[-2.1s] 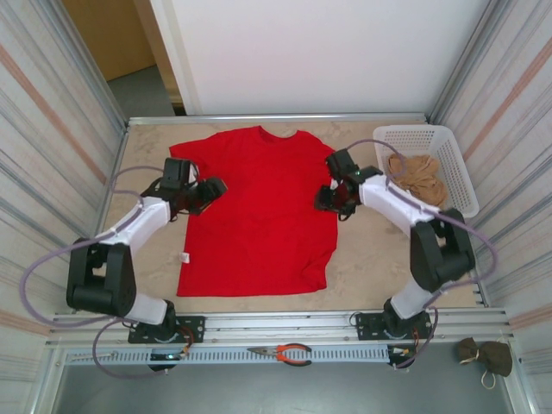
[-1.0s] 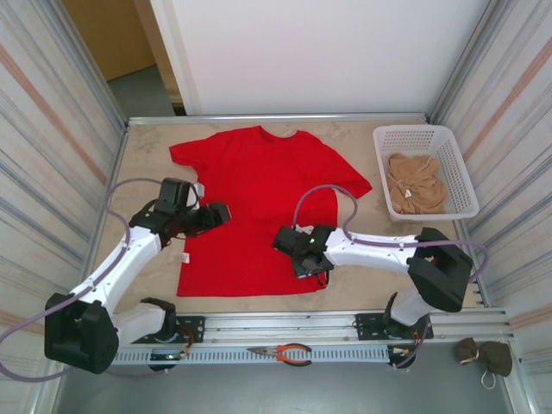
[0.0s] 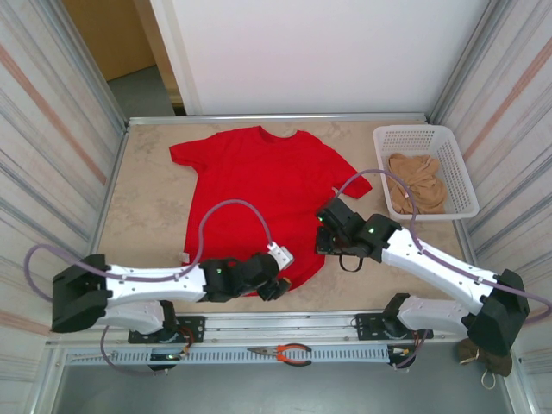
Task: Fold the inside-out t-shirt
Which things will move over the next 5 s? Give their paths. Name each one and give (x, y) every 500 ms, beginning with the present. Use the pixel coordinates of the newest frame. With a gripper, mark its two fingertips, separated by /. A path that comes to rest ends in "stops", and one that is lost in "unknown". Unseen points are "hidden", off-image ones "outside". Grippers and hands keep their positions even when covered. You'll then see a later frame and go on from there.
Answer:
red t-shirt: (261, 206) (261, 206) (261, 206) (265, 203) (269, 200) stops
robot's left gripper: (271, 263)/(286, 281) (278, 267)/(292, 285) (264, 265)/(270, 271) (261, 267)/(262, 268) (273, 239)/(273, 240) (267, 261)/(271, 265) (263, 263)/(266, 265) (259, 268)/(265, 272) (271, 255)/(271, 256) (272, 244)/(272, 244) (271, 244)/(272, 245)
robot's right gripper: (322, 242)/(322, 242) (322, 241)/(322, 241) (325, 242)/(325, 242) (327, 245)/(327, 245) (318, 245)/(335, 247) (301, 258)/(321, 258) (299, 258)/(318, 258) (299, 258)/(318, 258) (298, 258)/(315, 257) (281, 258)/(302, 253) (284, 250)/(287, 249)

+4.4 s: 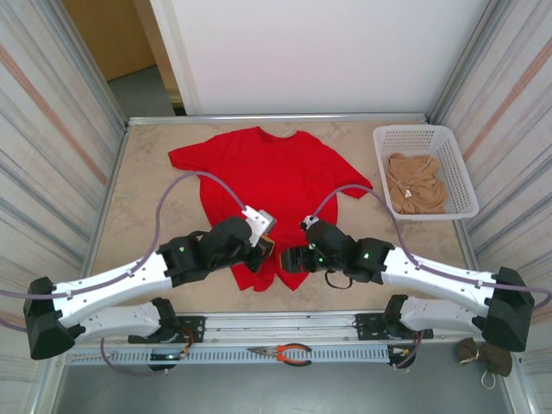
robot's left gripper: (272, 243)/(273, 243) (272, 244)/(272, 244) (260, 252)/(270, 261) (260, 257)/(275, 269) (262, 261)/(267, 264) (272, 246)/(272, 246) (277, 233)/(277, 233) (272, 228)/(273, 228) (280, 224)/(280, 224) (286, 223)/(287, 224) (322, 221)/(322, 222)
robot's right gripper: (284, 259)/(304, 255) (279, 252)/(292, 249) (288, 244)/(288, 244) (288, 243)/(288, 243) (289, 243)/(289, 243) (288, 248)/(302, 245) (267, 272)/(267, 272) (267, 255)/(267, 255) (271, 245)/(271, 245) (263, 224)/(263, 224) (259, 213)/(259, 213)

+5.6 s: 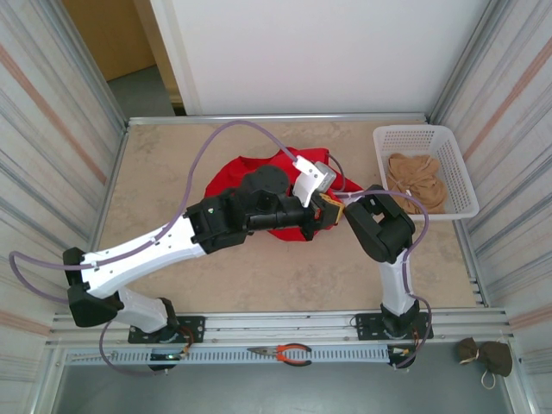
red t-shirt: (279, 192) (287, 200) (286, 206) (283, 209) (276, 206) (267, 203) (267, 197) (278, 184) (280, 183) (280, 187) (281, 191)
robot's left gripper: (345, 211)/(346, 212) (330, 209)/(330, 209) (358, 220)/(358, 221) (359, 218)/(359, 218) (349, 211)/(349, 211) (238, 150)/(238, 150) (208, 178)/(208, 178) (205, 163)/(218, 154) (267, 189)/(283, 188) (241, 216)/(262, 216) (250, 181)/(269, 179)
robot's right gripper: (248, 182)/(258, 188) (260, 192)/(271, 200) (256, 172)/(269, 182) (264, 175)/(280, 196) (276, 194)/(276, 194) (271, 198)/(271, 198) (261, 175)/(261, 175) (276, 129)/(276, 129) (279, 121)/(279, 121) (290, 121)/(290, 121) (290, 131)/(290, 131)

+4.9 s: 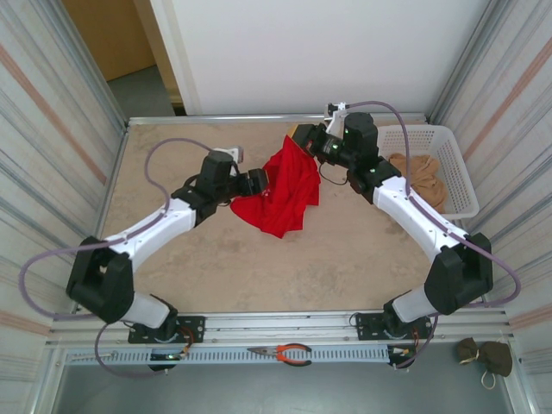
red t-shirt: (281, 191) (281, 191) (268, 181) (250, 190) (259, 179) (267, 157) (267, 166) (277, 197) stops
robot's left gripper: (246, 180)/(265, 177) (273, 171)/(273, 171) (263, 105)/(263, 105) (270, 138)/(270, 138) (260, 135)/(260, 135) (214, 55)/(214, 55) (267, 91)/(269, 90) (259, 190)/(273, 187) (271, 199)/(286, 209) (276, 191)/(276, 191) (276, 170)/(277, 170)
robot's right gripper: (290, 131)/(290, 131) (294, 130)/(294, 130) (319, 157)/(321, 160) (287, 171)/(308, 170) (308, 158)/(308, 158) (310, 85)/(310, 85) (314, 153)/(314, 153) (332, 202)/(333, 202) (336, 208)/(336, 208) (339, 215)/(340, 215) (316, 211)/(331, 217)

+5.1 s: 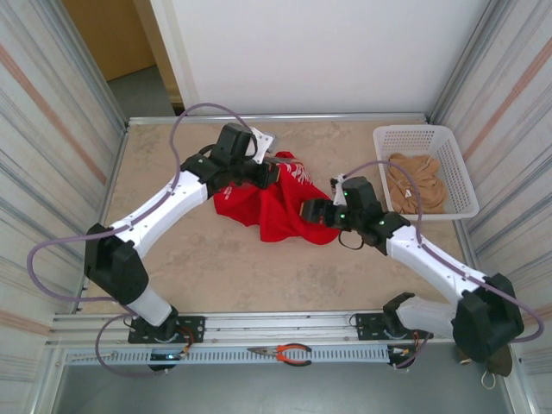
robot's left gripper: (278, 173)/(278, 173) (280, 180)/(281, 180) (280, 180)/(281, 180) (254, 176)/(255, 176) (242, 184)/(254, 181) (255, 195)/(274, 199) (275, 199)/(275, 199) (268, 180)/(269, 180) (272, 184)/(273, 184) (274, 185)/(274, 185) (258, 182)/(258, 182)
robot's right gripper: (304, 209)/(320, 212) (280, 208)/(302, 209) (288, 194)/(294, 195) (289, 188)/(290, 188) (291, 191)/(292, 191) (293, 197)/(293, 197) (293, 197)/(293, 197) (300, 203)/(308, 207) (296, 199)/(311, 201) (282, 187)/(299, 188) (290, 189)/(290, 189)

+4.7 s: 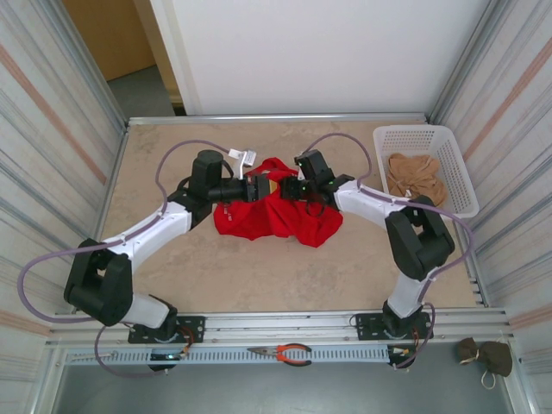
robot's left gripper: (275, 187)/(276, 187) (252, 182)/(253, 182) (249, 188)/(260, 186) (268, 185)/(281, 189) (272, 184)/(282, 189) (277, 178)/(277, 178) (273, 179)/(273, 179) (273, 178)/(274, 178) (272, 178)/(272, 178) (255, 176)/(264, 173) (273, 201)/(285, 206)
robot's right gripper: (282, 189)/(293, 190) (289, 186)/(289, 186) (292, 187)/(292, 187) (292, 188)/(292, 188) (292, 188)/(292, 188) (296, 189)/(299, 190) (303, 189)/(313, 191) (285, 199)/(295, 200) (284, 187)/(284, 187) (289, 162)/(289, 162) (284, 171)/(284, 171)

